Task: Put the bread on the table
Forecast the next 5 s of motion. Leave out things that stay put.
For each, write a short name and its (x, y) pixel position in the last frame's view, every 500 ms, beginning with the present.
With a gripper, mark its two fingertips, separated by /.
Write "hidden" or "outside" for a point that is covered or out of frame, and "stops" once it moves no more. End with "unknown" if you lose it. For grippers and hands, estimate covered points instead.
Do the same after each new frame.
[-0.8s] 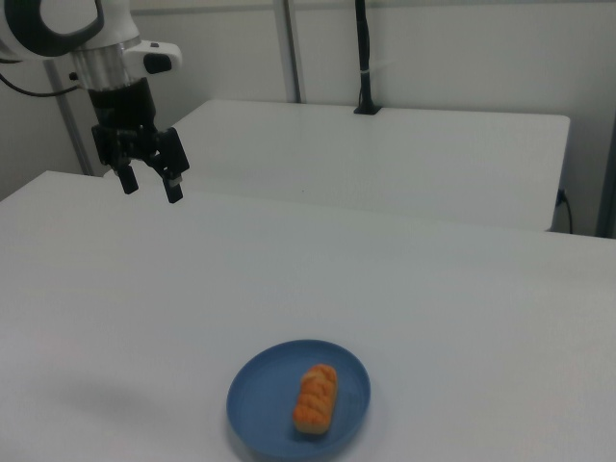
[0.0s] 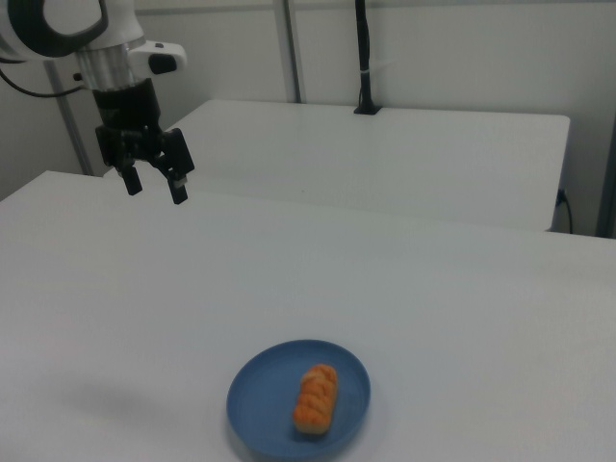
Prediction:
golden bread loaf: (316, 399) (316, 399) (316, 399) (316, 399) (316, 399) (315, 399) (314, 399) (313, 397) (309, 382) (305, 367) (289, 319)
gripper: (182, 202)/(140, 195) (242, 224)/(192, 216) (296, 273)/(240, 262) (335, 350)/(276, 340) (347, 382)/(292, 373) (348, 402)/(293, 393) (349, 410)/(296, 401) (332, 409)/(302, 403) (321, 406)/(314, 404) (316, 389)/(309, 387) (300, 322)/(293, 321)

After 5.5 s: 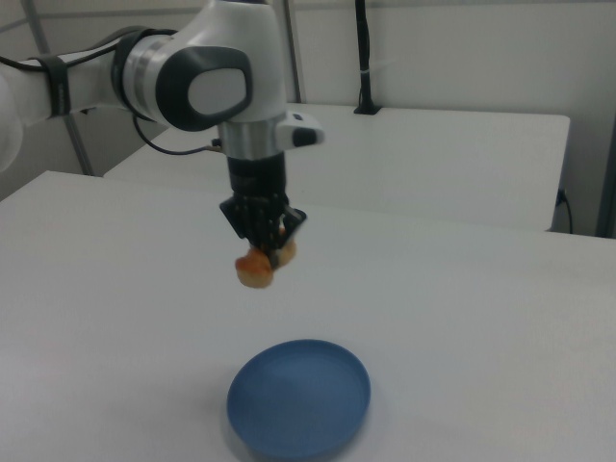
golden bread loaf: (267, 257) (266, 243) (266, 229) (266, 223) (267, 232) (267, 240) stops
gripper: (274, 268)/(267, 266) (253, 228)/(248, 227) (268, 218)/(261, 216) (273, 232)/(267, 231) (276, 249)/(266, 246) (286, 252)/(256, 244) (287, 250)/(254, 242) (283, 229)/(249, 221) (250, 218)/(214, 208) (211, 211)/(171, 203) (172, 212)/(128, 203)

